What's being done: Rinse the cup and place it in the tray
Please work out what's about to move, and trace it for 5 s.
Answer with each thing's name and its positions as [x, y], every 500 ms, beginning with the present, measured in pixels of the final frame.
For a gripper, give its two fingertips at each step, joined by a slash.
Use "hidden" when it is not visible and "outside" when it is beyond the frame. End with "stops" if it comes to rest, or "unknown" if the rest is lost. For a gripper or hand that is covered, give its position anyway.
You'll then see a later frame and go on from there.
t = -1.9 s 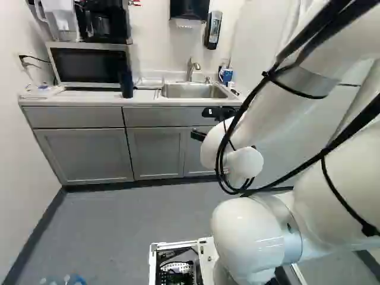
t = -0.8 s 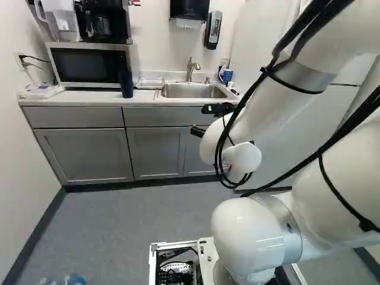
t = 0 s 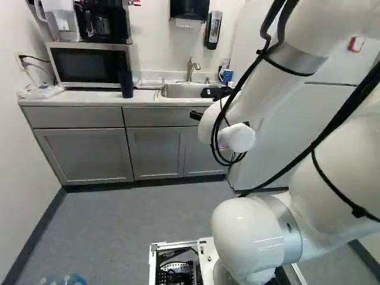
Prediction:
black two-finger gripper: [193, 111]/[225, 113] [192, 104]/[224, 106] [192, 98]/[224, 100] [192, 93]/[224, 95] [192, 88]/[224, 91] [192, 84]/[224, 87] [192, 80]/[224, 82] [192, 75]/[224, 78] [192, 71]/[224, 73] [192, 66]/[224, 69] [192, 61]/[224, 64]

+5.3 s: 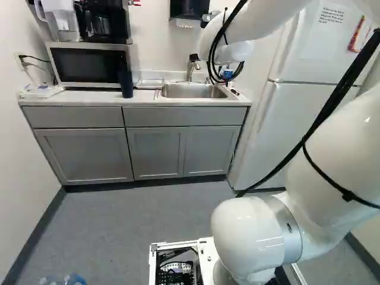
metal faucet handle: [190, 61] [190, 61] [190, 61] [190, 61] [190, 61] [191, 61] [197, 62] [207, 62] [211, 63] [215, 64] [218, 65]
black two-finger gripper: [192, 59]/[224, 62] [193, 55]/[224, 58] [193, 50]/[224, 53] [193, 48]/[224, 51] stops

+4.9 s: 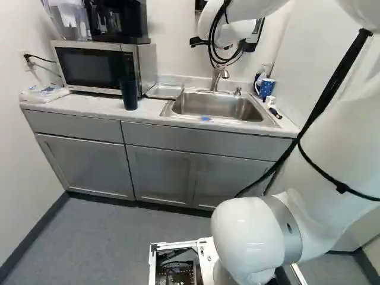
black two-finger gripper: [193, 46]/[224, 49] [193, 46]/[224, 49] [194, 47]/[225, 50] [196, 49]/[225, 52] [197, 54]/[224, 57] [196, 59]/[222, 62] [196, 61]/[220, 64] [196, 61]/[219, 65] [196, 61]/[219, 64] [195, 57]/[218, 61] [193, 56]/[216, 61]

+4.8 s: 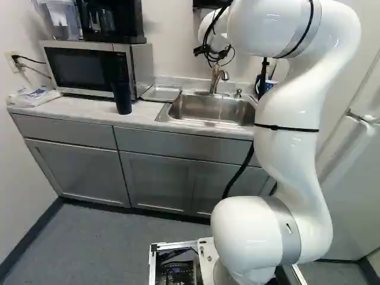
black two-finger gripper: [195, 56]/[218, 61] [191, 56]/[214, 61] [185, 57]/[208, 62] [184, 64]/[209, 69] [186, 73]/[213, 76] [194, 82]/[221, 84] [203, 89]/[232, 92] [207, 92]/[236, 95] [201, 92]/[230, 94] [193, 91]/[222, 93] [184, 91]/[212, 92]

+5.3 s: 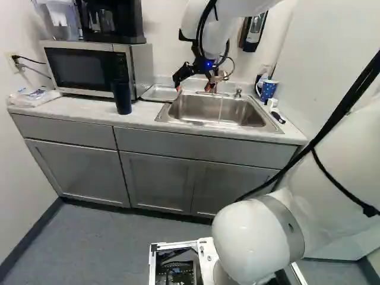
black two-finger gripper: [178, 91]/[206, 91] [167, 91]/[195, 90] [155, 92]/[184, 89] [144, 92]/[173, 89] [134, 94]/[163, 90] [126, 96]/[156, 91] [120, 99]/[150, 93] [118, 103]/[147, 97] [117, 107]/[145, 100] [114, 104]/[142, 98] [111, 102]/[139, 97]

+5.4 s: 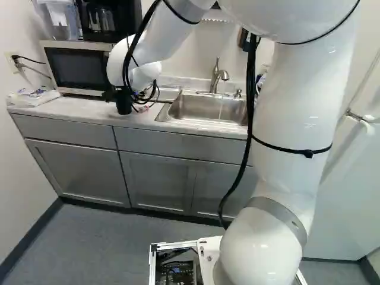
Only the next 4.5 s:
black two-finger gripper: [108, 100]/[137, 95] [108, 97]/[136, 92] [107, 93]/[136, 89] [108, 91]/[135, 87] [111, 90]/[131, 87] [110, 90]/[132, 87] [106, 91]/[135, 87] [106, 95]/[135, 90] stops

